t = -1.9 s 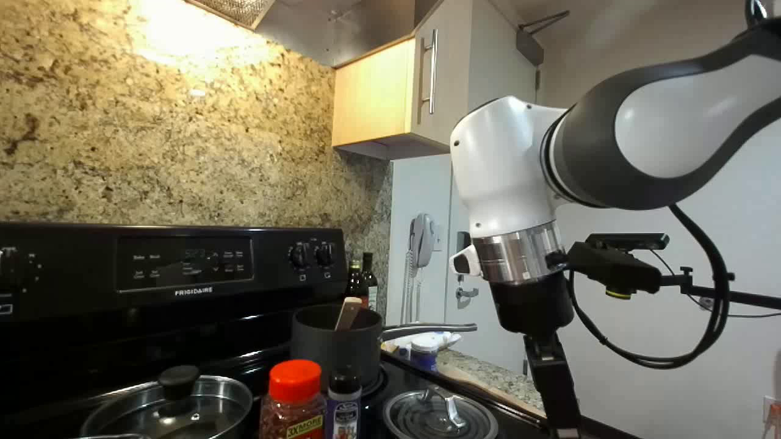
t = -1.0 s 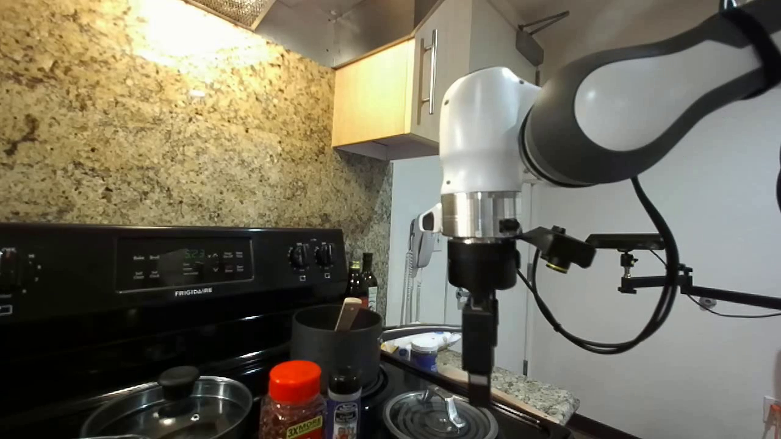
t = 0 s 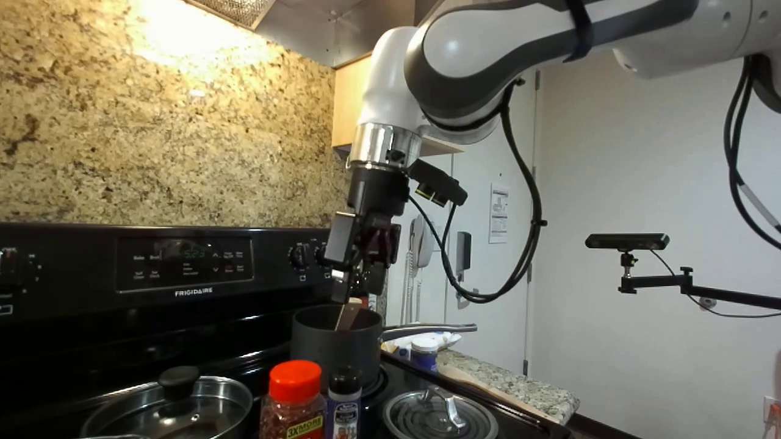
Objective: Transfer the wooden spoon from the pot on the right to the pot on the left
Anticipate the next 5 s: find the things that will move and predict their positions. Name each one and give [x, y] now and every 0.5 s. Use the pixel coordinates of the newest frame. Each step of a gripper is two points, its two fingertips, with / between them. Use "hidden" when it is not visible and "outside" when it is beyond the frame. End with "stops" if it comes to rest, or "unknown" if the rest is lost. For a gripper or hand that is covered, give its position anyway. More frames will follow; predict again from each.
wooden spoon: [342, 326] [342, 326] [342, 326] [342, 326] [342, 326] [342, 326] [341, 326] [335, 326] [331, 321] [333, 305] [338, 278]
gripper: [374, 294]/[341, 302] [412, 295]/[365, 307] [422, 291]/[366, 303] [400, 287]/[340, 290] [378, 284]/[318, 275] [374, 304]/[317, 296] [366, 313]/[312, 307] [351, 315]/[318, 311] [347, 313]/[330, 312] [351, 288]/[333, 286] [375, 235]/[356, 234]

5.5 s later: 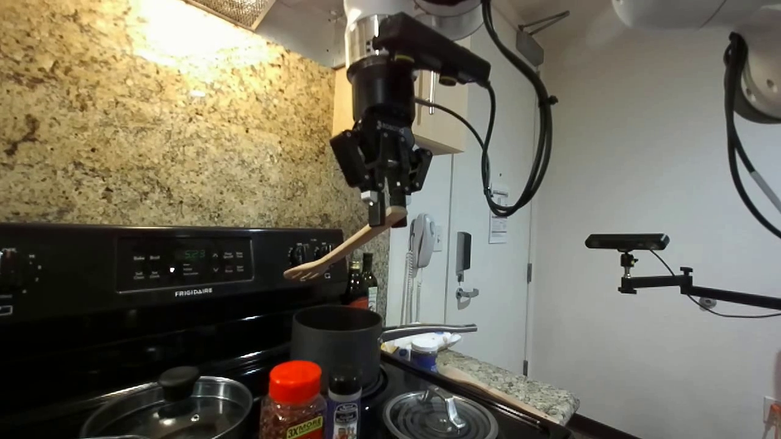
wooden spoon: [344, 249] [344, 266] [343, 289] [342, 311] [272, 321] [223, 382] [225, 414] [242, 423] [246, 428] [267, 433] [273, 434]
gripper: [398, 227]/[380, 227] [396, 228]/[378, 228] [431, 243]/[420, 244] [480, 277]/[478, 283] [432, 281]/[432, 288] [343, 316]/[345, 330] [314, 384]/[319, 407] [305, 377]/[309, 399] [277, 410]/[279, 435] [262, 397]/[261, 434] [254, 354]/[247, 419]

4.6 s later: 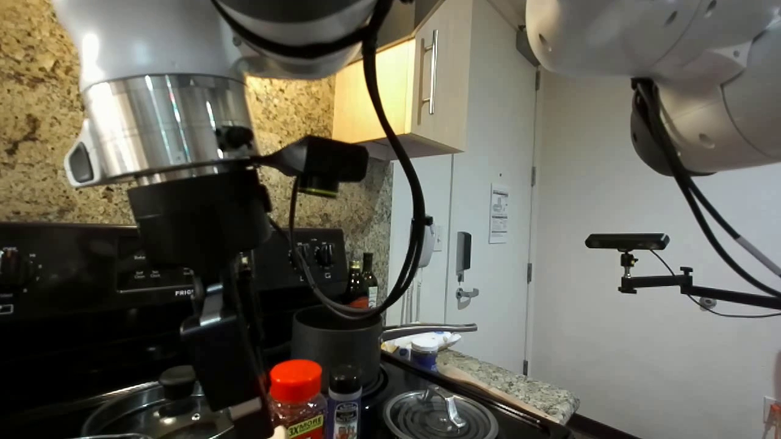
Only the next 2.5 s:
gripper: [261, 389]/[259, 433] [251, 338]/[242, 401] [264, 219]/[241, 242] [338, 223]/[320, 239] [428, 245]/[414, 259] [496, 260]/[471, 266]

